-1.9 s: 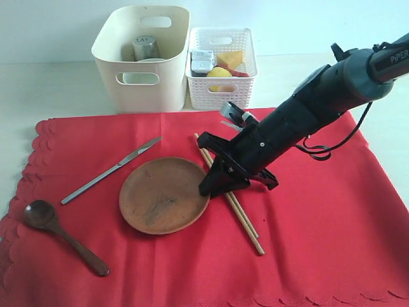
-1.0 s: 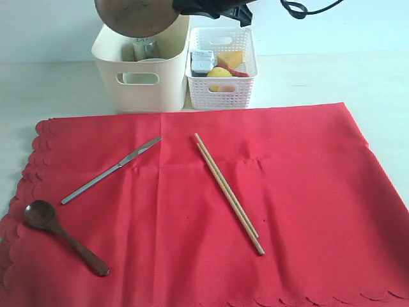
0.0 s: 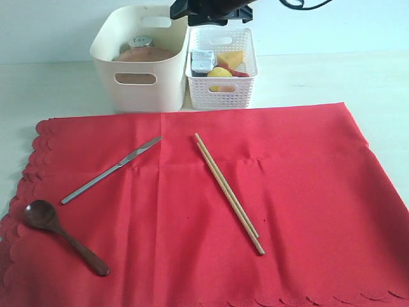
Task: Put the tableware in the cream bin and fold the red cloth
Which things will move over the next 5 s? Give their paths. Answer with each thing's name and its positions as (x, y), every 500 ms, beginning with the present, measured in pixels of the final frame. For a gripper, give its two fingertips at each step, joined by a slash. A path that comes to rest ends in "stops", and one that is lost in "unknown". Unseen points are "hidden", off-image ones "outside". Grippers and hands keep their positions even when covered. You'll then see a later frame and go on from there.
pair of wooden chopsticks: (229, 194) (229, 194) (229, 194) (229, 194) (229, 194) (229, 194) (229, 194) (229, 194) (231, 192) (235, 186) (242, 178)
robot's right gripper: (171, 13)/(189, 21) (211, 14)/(211, 14) (237, 12)/(237, 12) (261, 48)/(261, 48) (268, 74)/(268, 74) (290, 160)/(296, 158) (246, 194)/(262, 185) (237, 206)/(256, 193) (224, 216)/(242, 201) (239, 205)/(246, 200) (248, 201)/(256, 196)

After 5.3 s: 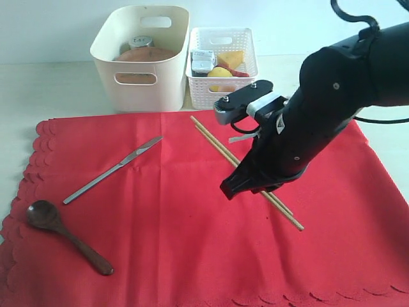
pair of wooden chopsticks: (246, 172) (219, 104) (192, 49) (150, 20) (135, 23) (129, 33) hidden hidden (143, 37) (143, 37) hidden
robot's right gripper: (250, 189)/(258, 183) (224, 123)/(233, 119) (189, 57)/(199, 53) (139, 10)/(149, 8) outside (116, 1)/(125, 0) (118, 37)/(126, 34) (110, 52)/(136, 45) (99, 43)/(130, 40) (92, 129)/(122, 119) (60, 175)/(90, 153)

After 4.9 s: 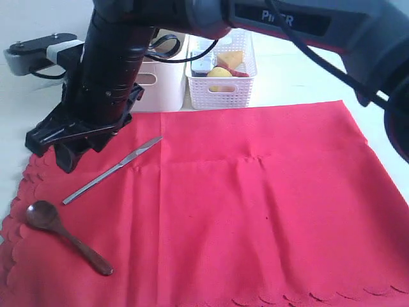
dark wooden spoon: (66, 235) (66, 235) (66, 235) (67, 220) (67, 112) (77, 32) (103, 29) (118, 27) hidden hidden hidden
robot's right gripper: (63, 168)/(94, 148) (59, 229)/(86, 201) (63, 259)/(89, 230) (83, 249)/(90, 240) (74, 125)/(82, 117) (77, 13)/(87, 9) (101, 4)/(109, 2) (113, 36)/(121, 33) (121, 53)/(131, 49) (116, 44)/(141, 36) (139, 55)/(167, 48)

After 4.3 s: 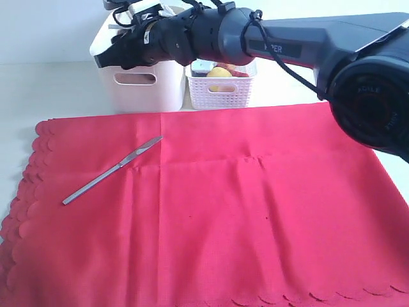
robot's right gripper: (116, 54)/(139, 46) (124, 40)/(150, 34) (160, 67)/(185, 58) (177, 29)/(193, 21) outside outside outside outside outside (392, 47)/(392, 47) (360, 56)/(360, 56)

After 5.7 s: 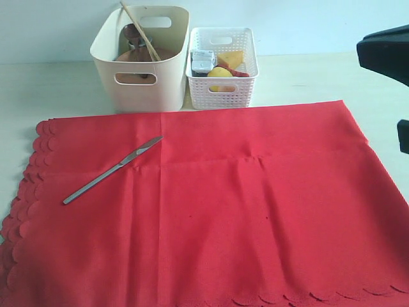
robot's left gripper: outside outside outside outside outside outside outside outside outside (37, 215)/(43, 216) (79, 167)/(104, 174)
robot's right gripper: (360, 52)/(360, 52) (361, 57)/(361, 56) (383, 95)/(383, 95) outside outside outside outside outside outside outside outside

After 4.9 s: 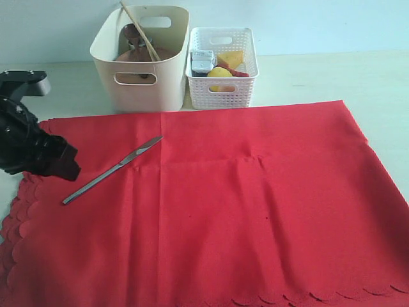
pair of wooden chopsticks: (143, 37) (143, 37) (143, 37) (143, 37) (143, 37) (143, 37) (143, 37) (143, 37) (143, 37) (140, 41) (137, 46)
silver table knife: (112, 169) (112, 169) (112, 169) (113, 168) (114, 148) (119, 91) (112, 14) (130, 2) (151, 35) (156, 61) hidden
robot's left gripper: (66, 171)/(93, 175) (115, 164)/(136, 176) (112, 172)/(131, 185) (116, 174)/(126, 182) (117, 169)/(122, 173) (121, 119)/(126, 122) (127, 15)/(134, 15) outside (164, 34)/(169, 32) (152, 18)/(181, 13) outside

